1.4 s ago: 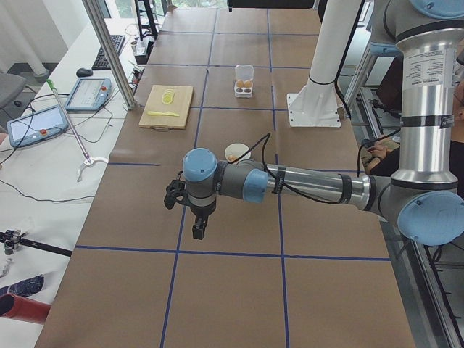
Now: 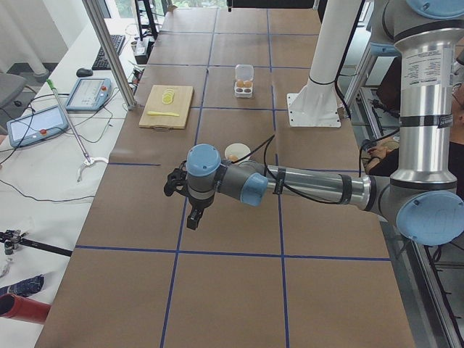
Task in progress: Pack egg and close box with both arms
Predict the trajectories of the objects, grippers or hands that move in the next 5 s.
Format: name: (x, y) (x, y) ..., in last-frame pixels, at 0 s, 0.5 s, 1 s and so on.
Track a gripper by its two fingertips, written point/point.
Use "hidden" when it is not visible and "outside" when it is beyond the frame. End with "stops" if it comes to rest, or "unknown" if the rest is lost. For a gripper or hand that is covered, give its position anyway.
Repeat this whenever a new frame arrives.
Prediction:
robot's left gripper: (196, 223)/(207, 201) (211, 187)/(222, 169) (231, 162)/(242, 148) (240, 160)/(249, 148) (236, 156)/(244, 147) (234, 157)/(242, 149) (233, 158)/(241, 150) (233, 158)/(240, 151) (232, 160)/(239, 153) stops

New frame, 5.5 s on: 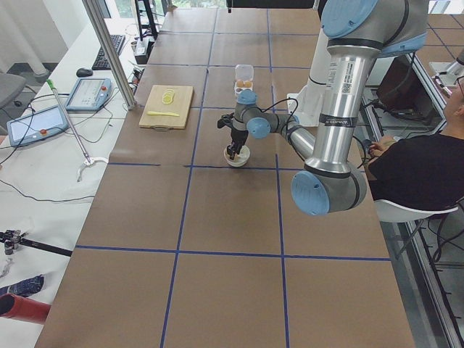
brown egg: (231, 156) (231, 154) (231, 152) (231, 144) (231, 123) (231, 102) (239, 90) (243, 88) (245, 89) stops
robot's left gripper: (232, 160)/(237, 155) (231, 158)/(236, 154) (231, 157)/(236, 153) (229, 150)/(234, 145) (225, 124)/(230, 119) (232, 103)/(235, 98) (241, 92)/(243, 86) (245, 89)/(247, 83) (246, 89)/(248, 83) (248, 91)/(251, 82) (247, 91)/(251, 80)

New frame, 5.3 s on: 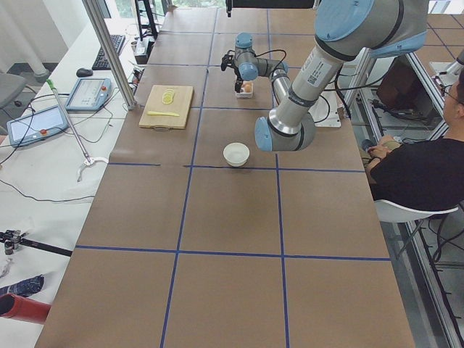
robot's left gripper: (239, 93)/(243, 81) (217, 111)/(225, 100) (195, 143)/(208, 134) (189, 151)/(204, 142) (174, 173)/(192, 164) (153, 232)/(176, 216) (163, 268)/(180, 242) (186, 261)/(198, 235) (198, 260)/(210, 236) (201, 253)/(215, 229) (204, 255)/(217, 231)
robot's right gripper: (230, 18)/(229, 14) (227, 40)/(228, 36) (243, 77)/(245, 73) (245, 77)/(248, 73) (227, 51)/(230, 48) (216, 22)/(216, 19) (221, 3)/outside outside (226, 1)/outside stops

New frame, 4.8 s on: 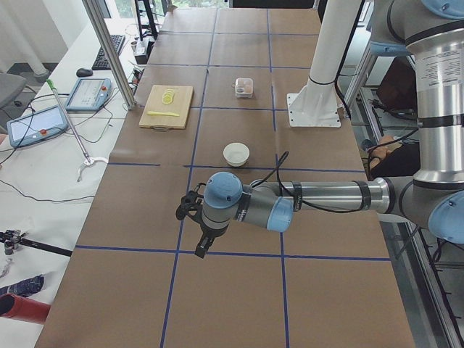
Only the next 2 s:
robot's right gripper: (227, 4)/outside (229, 5)/outside (232, 5)/outside stops

